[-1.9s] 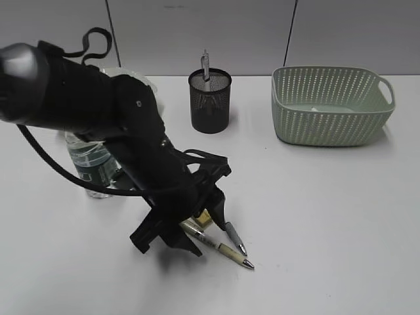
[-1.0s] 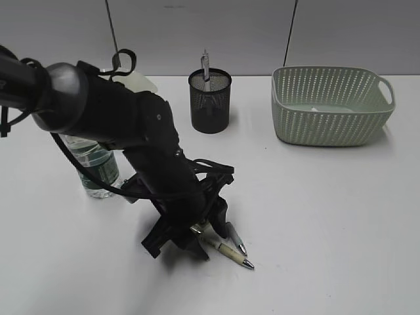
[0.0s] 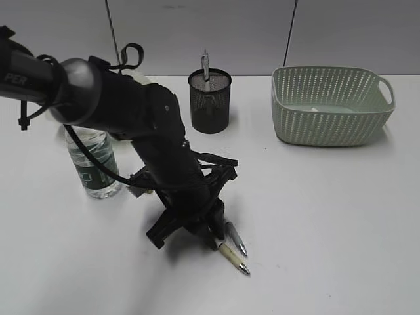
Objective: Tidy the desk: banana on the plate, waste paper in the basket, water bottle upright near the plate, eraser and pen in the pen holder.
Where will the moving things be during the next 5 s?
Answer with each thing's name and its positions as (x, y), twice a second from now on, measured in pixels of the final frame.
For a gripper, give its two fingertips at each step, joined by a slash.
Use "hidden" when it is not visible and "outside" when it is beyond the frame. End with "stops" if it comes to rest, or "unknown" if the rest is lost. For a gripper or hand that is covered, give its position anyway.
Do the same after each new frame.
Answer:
beige pen: (218, 243) (217, 186) (193, 62) (198, 60) (203, 58) (206, 73) (206, 94) stops
robot's left gripper: (213, 244)/(217, 240) (215, 195)/(220, 191) (190, 60)/(195, 57) (205, 22)/(210, 21) (203, 54)/(207, 53) (207, 66)/(213, 66) (188, 39)/(209, 35) outside outside stops
robot's right gripper: outside outside outside outside outside outside outside outside outside outside (403, 123)/outside

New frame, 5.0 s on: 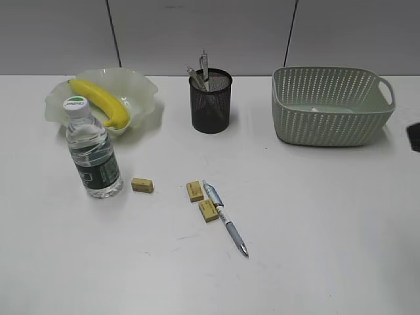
blue and grey pen: (225, 219) (225, 219) (225, 219) (225, 219) (224, 195) (220, 95) (205, 17) (208, 33) (209, 49) (216, 90) (217, 91)
tan eraser: (194, 192) (194, 192) (194, 192) (194, 192) (193, 192) (189, 196) stops
robot's right gripper: (416, 127)/outside (272, 130)/(295, 114) (228, 200)/(250, 185) (223, 226)/(246, 209) (229, 229)/(240, 222) (240, 146)/(246, 142) (194, 16)/(201, 13) (205, 32)/(211, 31) (209, 67)/(214, 66) (204, 81)/(225, 76) (234, 58)/(260, 51)

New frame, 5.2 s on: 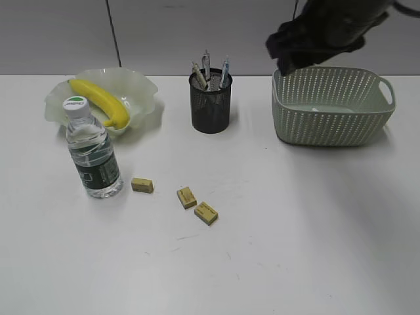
tan eraser: (206, 213) (206, 213) (206, 213) (206, 213) (206, 213) (206, 213) (206, 213) (206, 213) (206, 213) (207, 212) (212, 198)
robot's left gripper: outside outside outside outside (106, 126)/(127, 131) (195, 146)/(217, 160) (208, 176)/(232, 192) (211, 196)/(234, 213) (209, 199)/(230, 216) (203, 197)/(223, 216) (201, 201)/(218, 217)
robot's right gripper: (289, 68)/(321, 58) outside outside stops

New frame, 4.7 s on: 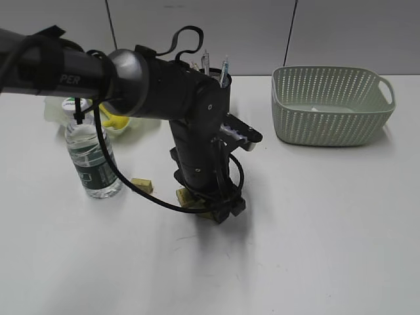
tan eraser: (207, 212) (215, 190) (222, 168) hidden hidden hidden hidden hidden (208, 112) stops
robot's left gripper: (202, 198)/(221, 216) (203, 203)/(216, 215) (215, 171)/(230, 182) (213, 62)/(227, 72) (215, 52)/(230, 58) (206, 61)/(220, 67) (204, 61)/(219, 67) (203, 49)/(220, 56) (199, 45)/(225, 54) outside outside

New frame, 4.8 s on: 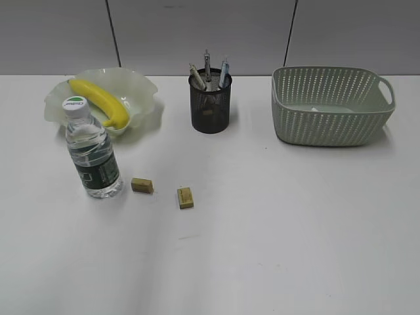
tan eraser: (142, 185) (142, 185) (142, 185) (142, 185) (142, 185) (142, 185) (142, 185) (143, 185) (146, 184) (154, 166) (171, 80)
robot's right gripper: outside outside outside (321, 89)/(347, 65) (187, 122)/(201, 97) (140, 159)/(152, 138) (137, 178)/(149, 157) (138, 185)/(148, 168) (142, 181)/(146, 175) (146, 171)/(149, 165) (176, 58)/(180, 53)

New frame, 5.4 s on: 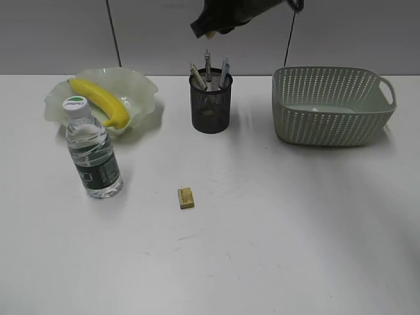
tan eraser: (207, 31) (205, 67) (207, 77) (208, 85) (210, 92) (211, 100) (211, 100) (211, 100) hidden hidden hidden
robot's left gripper: outside outside outside outside outside outside outside outside (151, 146)/(169, 167) (173, 145)/(189, 174) (179, 174)/(189, 204)
robot's right gripper: (204, 27)/(209, 23) (203, 62)/(208, 58) (199, 64)/(212, 55) (236, 62)/(251, 52) (296, 56)/(318, 48) outside outside stops

